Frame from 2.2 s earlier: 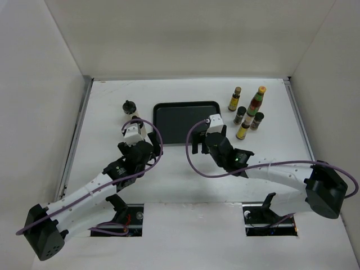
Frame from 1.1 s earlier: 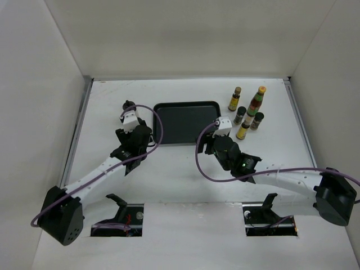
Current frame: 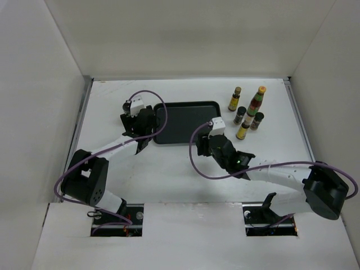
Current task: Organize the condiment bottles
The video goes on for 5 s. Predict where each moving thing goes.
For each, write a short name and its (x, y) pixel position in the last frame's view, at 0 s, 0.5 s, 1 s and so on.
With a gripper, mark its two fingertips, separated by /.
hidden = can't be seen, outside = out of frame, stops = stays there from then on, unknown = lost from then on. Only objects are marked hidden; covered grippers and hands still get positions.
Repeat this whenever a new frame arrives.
robot's left gripper: (131, 124)/(147, 118) (132, 123)/(143, 119) (142, 108)/(154, 105) (162, 104)/(174, 103) (162, 104)/(173, 103) (154, 102)/(171, 99) (135, 95)/(154, 88) (124, 115)/(140, 108) (121, 111)/(134, 105) (123, 113)/(135, 107) (152, 120)/(165, 118)
robot's right gripper: (196, 142)/(207, 140) (195, 141)/(205, 139) (196, 138)/(210, 135) (207, 132)/(221, 132) stops

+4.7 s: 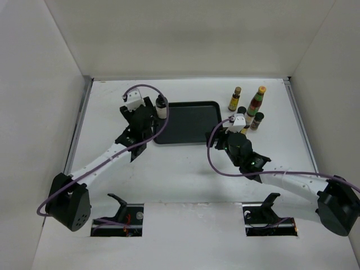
small yellow-label bottle: (244, 128) (244, 128) hidden (244, 128) (244, 128) (242, 129) (210, 109) (186, 105) (180, 104) stops
robot's left gripper: (134, 110)/(147, 105) (156, 125)/(168, 124) (151, 124)/(171, 121) (134, 138)/(153, 131) (139, 141)/(157, 134) (140, 141)/(158, 135) (140, 141)/(158, 135) (139, 142)/(156, 135) (139, 142)/(157, 135) (140, 142)/(157, 135) (136, 142)/(153, 134)
robot's right gripper: (206, 133)/(221, 132) (214, 132)/(217, 132) (219, 124)/(235, 125) (246, 114)/(262, 119) (242, 114)/(253, 118) (244, 117)/(250, 119) (213, 95)/(220, 96) (182, 96)/(187, 96) (178, 94)/(184, 94) (175, 91)/(187, 91) (230, 74)/(244, 78)

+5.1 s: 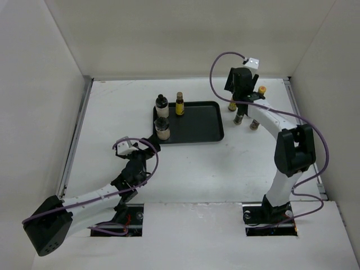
small yellow-label bottle: (235, 99) (234, 99) (230, 97) (209, 108) (180, 126) stops
black-capped spice jar: (240, 115) (240, 115) (240, 115) (240, 115) (240, 115) (240, 115) hidden (240, 115) (231, 111) (202, 98) (196, 104)
robot's right gripper: (231, 82)/(245, 86) (235, 91)/(243, 93) (236, 90)/(242, 91) (190, 103)/(197, 103) (175, 119)/(181, 118) (175, 122)/(189, 118) (231, 100)/(247, 104) (238, 107)/(249, 110) (238, 106)/(246, 108) (198, 90)/(207, 90) (193, 97)/(202, 97)

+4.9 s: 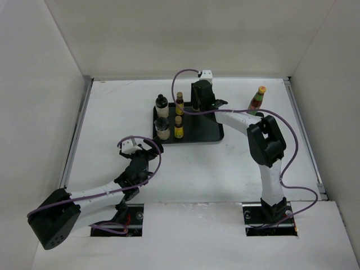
black-capped spice jar: (257, 121) (257, 121) (257, 121) hidden (257, 121) (255, 119) (209, 122) (194, 128) stops
robot's right gripper: (194, 96)/(202, 96) (192, 100)/(200, 100) (192, 100)/(205, 99) (237, 97)/(253, 103) (256, 113)/(269, 119) (255, 111)/(263, 115) (201, 111)/(210, 111) (189, 123)/(197, 122) (190, 124)/(199, 123) (189, 123)/(204, 121) (242, 85)/(260, 91)

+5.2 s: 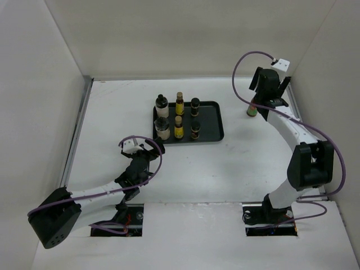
red sauce bottle with yellow cap: (256, 102) (256, 102) (258, 102) (223, 95) (209, 108) stops
robot's left gripper: (142, 143)/(159, 137) (143, 144)/(160, 137) (142, 143)/(159, 137) (142, 144)/(159, 137) (142, 144)/(159, 137) (142, 144)/(160, 137) (144, 142)/(161, 136) (146, 138)/(163, 133) (137, 145)/(156, 138) (139, 145)/(158, 139) (134, 145)/(153, 137)
robot's right gripper: (259, 82)/(277, 88) (257, 88)/(268, 91) (258, 89)/(265, 91) (222, 81)/(230, 82) (207, 95)/(214, 94) (205, 98)/(215, 99) (211, 86)/(231, 89) (238, 122)/(254, 130) (248, 119)/(261, 131) (243, 124)/(255, 135) (241, 124)/(254, 135)

